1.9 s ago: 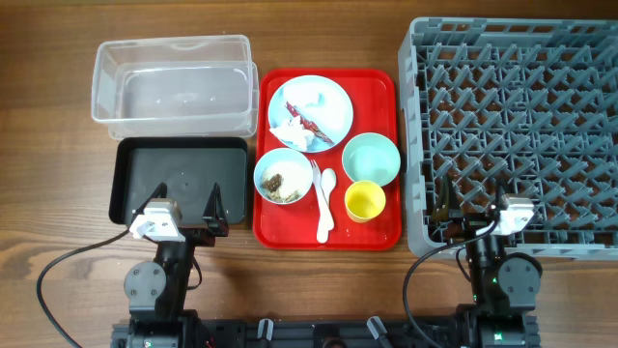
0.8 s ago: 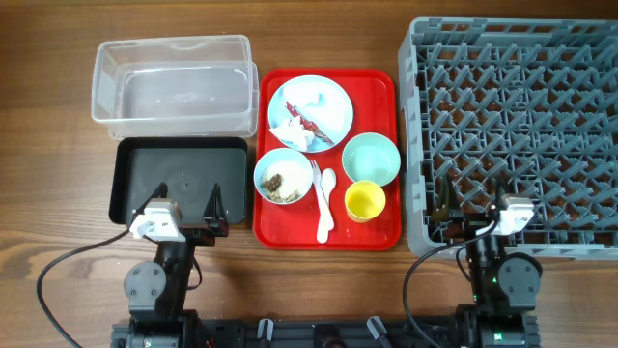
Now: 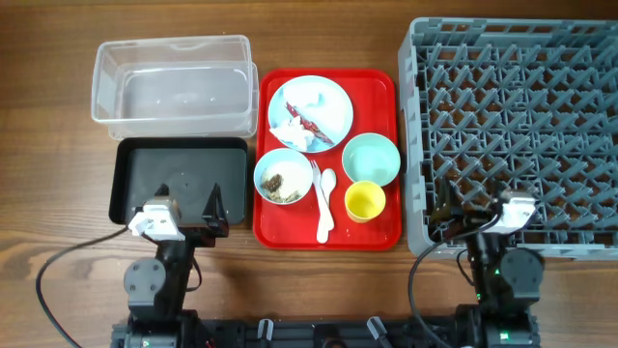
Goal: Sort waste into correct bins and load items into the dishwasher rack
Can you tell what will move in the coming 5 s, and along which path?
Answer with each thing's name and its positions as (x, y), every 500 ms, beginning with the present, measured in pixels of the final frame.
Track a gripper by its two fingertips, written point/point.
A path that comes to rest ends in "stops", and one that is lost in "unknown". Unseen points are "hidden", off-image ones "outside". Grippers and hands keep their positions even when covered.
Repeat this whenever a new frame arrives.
crumpled white napkin: (292, 132) (292, 132) (292, 132) (292, 132) (292, 132) hidden hidden hidden hidden (212, 94) (212, 94)
robot's left gripper: (167, 186)/(216, 185) (163, 178)/(213, 168) (166, 170)/(215, 159) (186, 149)/(236, 145) (246, 89)/(293, 95) (282, 108)/(320, 118) (295, 130)/(304, 133) (284, 76)/(284, 76) (200, 57)/(225, 57) (298, 68)/(331, 77) (300, 100)/(314, 104)
robot's right gripper: (445, 175)/(493, 179) (451, 157)/(505, 164) stops

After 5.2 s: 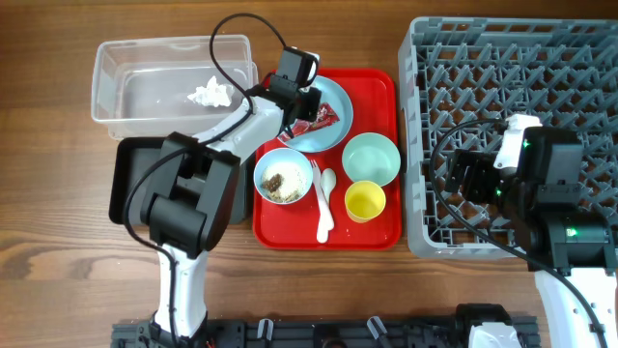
small white tissue wad: hidden hidden (177, 86) (186, 78) (186, 78) (186, 78) hidden hidden (190, 77) stops
red wrapper: (311, 121) (311, 121) (311, 121) (311, 121) (311, 119) (286, 94) (189, 70) (190, 91) stops
robot's left gripper: (303, 96)/(307, 97) (198, 69)/(220, 67) (269, 78)/(301, 91) (302, 109)/(328, 131) (310, 123)/(314, 127) (286, 78)/(286, 78) (187, 72)/(191, 68) (178, 77)/(202, 57) (256, 126)/(285, 118) (300, 163)/(324, 162) (311, 173)/(311, 173)

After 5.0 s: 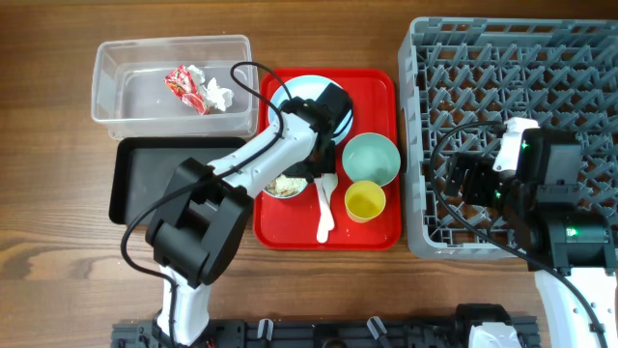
light blue bowl: (282, 171) (269, 169) (239, 159) (214, 165) (197, 155) (195, 150) (191, 146) (189, 141) (213, 148) (268, 169) (289, 181)
rice and food scraps: (283, 178) (270, 175) (238, 163) (202, 176) (187, 186) stops
robot's left gripper: (311, 173)/(311, 173) (308, 173)/(308, 173) (268, 150)/(268, 150) (221, 153)/(221, 153) (194, 141)/(194, 141) (190, 136)/(190, 136) (184, 132)/(184, 132) (184, 129)/(184, 129) (208, 136)/(208, 136) (298, 172)/(298, 172) (312, 189)/(316, 191)

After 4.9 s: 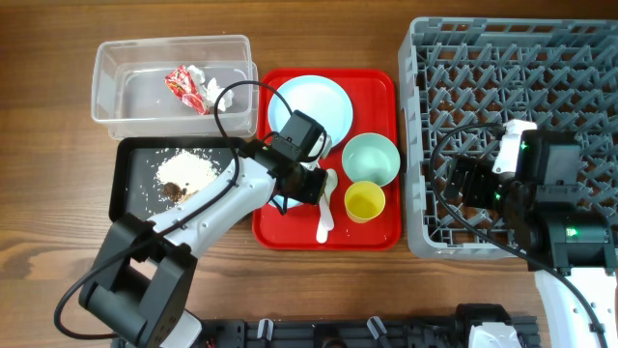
yellow cup: (364, 201) (364, 201) (364, 201) (350, 187) (356, 156) (363, 125) (367, 125) (368, 126) (373, 128) (378, 130) (554, 132)
robot's left gripper: (314, 189)/(315, 190) (313, 168)/(334, 175) (340, 189)/(357, 197) (335, 181)/(335, 182) (326, 115)/(326, 115) (348, 131)/(348, 131) (353, 132)/(353, 132) (354, 133)/(354, 133) (353, 135)/(356, 131) (293, 141)/(307, 135) (228, 129)/(247, 124)
robot's right gripper: (448, 167)/(502, 174) (448, 167)/(502, 175) (448, 168)/(502, 176) (455, 170)/(510, 180) (389, 170)/(422, 159) (374, 149)/(379, 126) (364, 151)/(364, 130) (364, 141)/(364, 124) (364, 139)/(365, 125) (384, 137)/(403, 138) (550, 117)/(582, 138)

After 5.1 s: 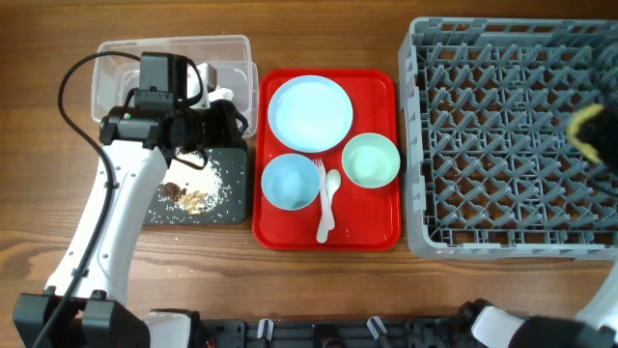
yellow cup: (589, 132) (614, 178) (608, 190) hidden (606, 192) (607, 192) (608, 191) (609, 190) (609, 189) hidden hidden
mint green bowl: (371, 159) (371, 159) (371, 159) (371, 159) (371, 159) (370, 162) (366, 166) (362, 170) (363, 161) (481, 71) hidden
robot's right gripper: (586, 124)/(615, 151) outside (602, 153)/outside (464, 93)/(507, 104) (363, 132)/(403, 117) (356, 153)/(393, 139) (371, 164)/(388, 159) (378, 168)/(384, 166) (389, 164)/(389, 164) (521, 53)/(522, 53) outside

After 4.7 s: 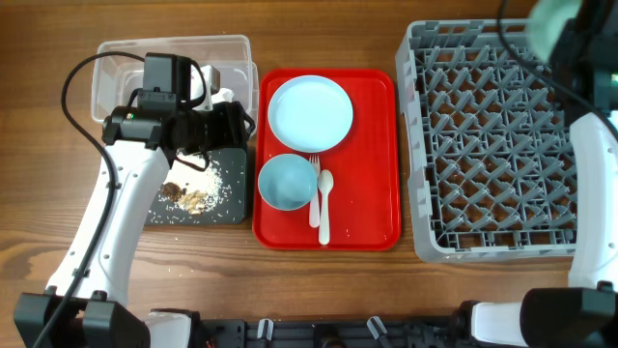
mint green bowl: (555, 26) hidden hidden hidden hidden hidden (586, 102) (586, 102) hidden hidden (586, 102)
light blue plate: (310, 113) (310, 113) (310, 113) (310, 113) (310, 113) (310, 113) (310, 113) (317, 114) (482, 14) hidden (541, 82)
robot's left gripper: (224, 133)/(253, 125) (224, 133)/(254, 125) (224, 134)/(254, 126) (224, 133)/(254, 125) (224, 133)/(254, 125) (217, 139)/(251, 130) (204, 148)/(240, 138) stops
robot's right gripper: (605, 38)/(606, 38) outside outside (608, 93)/outside (553, 65)/(600, 69) (370, 84)/(403, 77) (346, 119)/(368, 122) (359, 118)/(359, 118) outside outside (574, 54)/(575, 54)

